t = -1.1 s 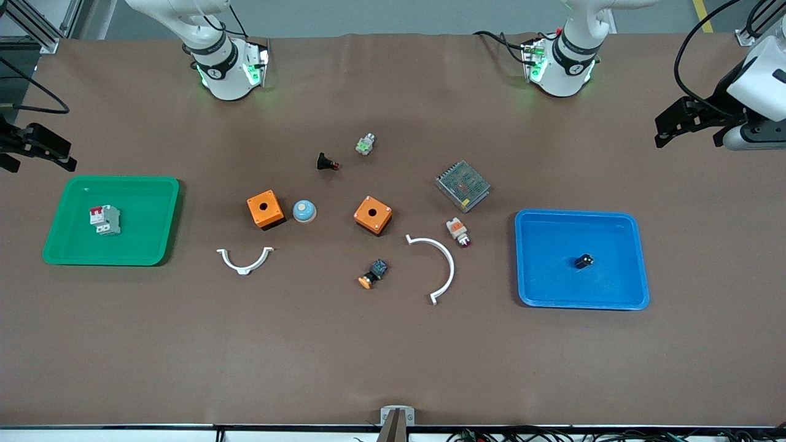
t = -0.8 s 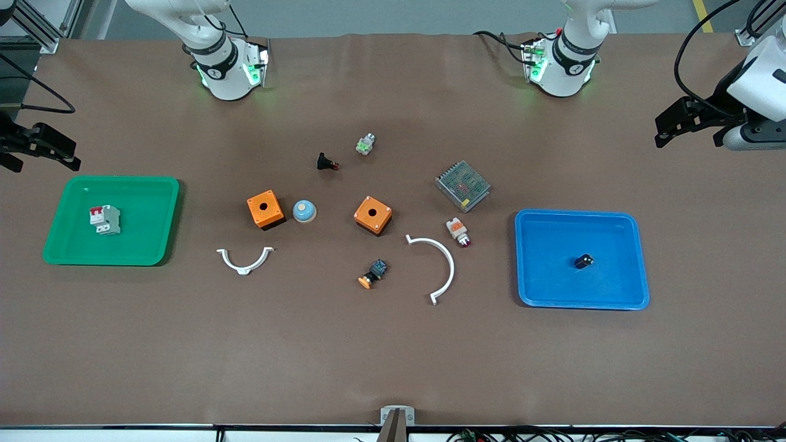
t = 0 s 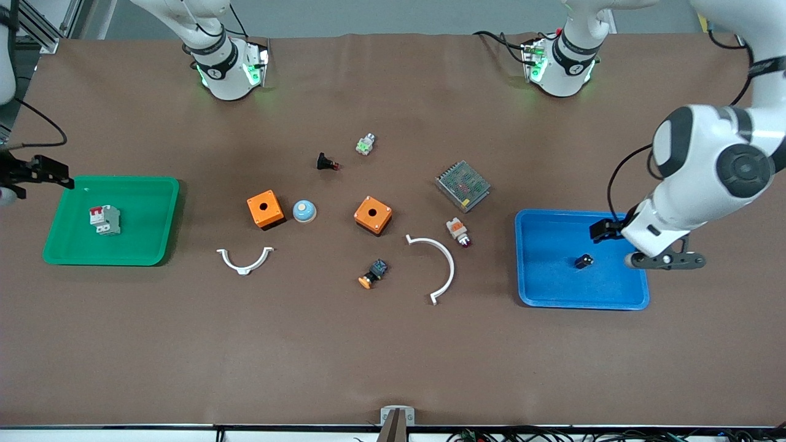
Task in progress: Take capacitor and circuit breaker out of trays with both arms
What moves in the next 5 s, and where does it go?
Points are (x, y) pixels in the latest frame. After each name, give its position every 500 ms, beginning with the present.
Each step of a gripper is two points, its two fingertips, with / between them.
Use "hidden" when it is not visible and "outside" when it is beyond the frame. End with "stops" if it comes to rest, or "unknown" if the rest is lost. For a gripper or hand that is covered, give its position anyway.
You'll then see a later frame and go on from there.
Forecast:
white and red circuit breaker: (106, 220) (106, 220) (106, 220) (112, 230) (117, 239) (133, 248) (185, 253) (237, 258) (272, 263) (276, 268) (281, 272)
small black capacitor: (583, 262) (583, 262) (582, 261) (562, 261) (542, 260) (526, 259) hidden hidden hidden hidden hidden
robot's left gripper: (597, 239)/(637, 240) (577, 258)/(605, 257) (573, 262)/(595, 262) (578, 264)/(591, 264) (576, 271)/(588, 270) (502, 259)/(515, 257) (448, 266)/(460, 263) (421, 264)/(433, 261) (422, 276)/(444, 270) (527, 281)/(569, 271) (638, 218)/(690, 214)
robot's right gripper: (26, 193)/(70, 184) (63, 214)/(97, 199) (88, 216)/(117, 204) (101, 215)/(114, 209) (103, 222)/(116, 217) (127, 237)/(141, 235) (199, 239)/(213, 240) (246, 240)/(260, 243) (280, 251)/(291, 257) (286, 260)/(297, 267) (274, 263)/(294, 276)

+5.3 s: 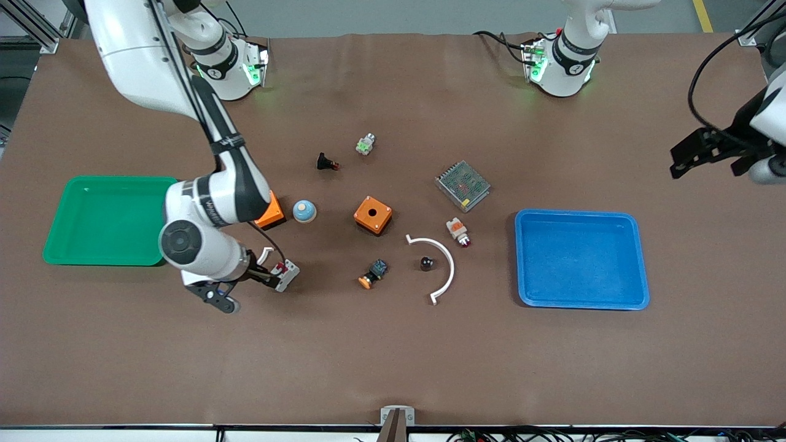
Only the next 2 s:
robot's left gripper: (677, 173)/(733, 170) (677, 148)/(731, 147) (665, 144)/(719, 145) (660, 141)/(714, 142) (669, 139)/(724, 139)
robot's right gripper: (247, 265)/(273, 280) (162, 245)/(198, 253) (91, 209)/(133, 208) (74, 176)/(120, 171) (62, 166)/(110, 161)

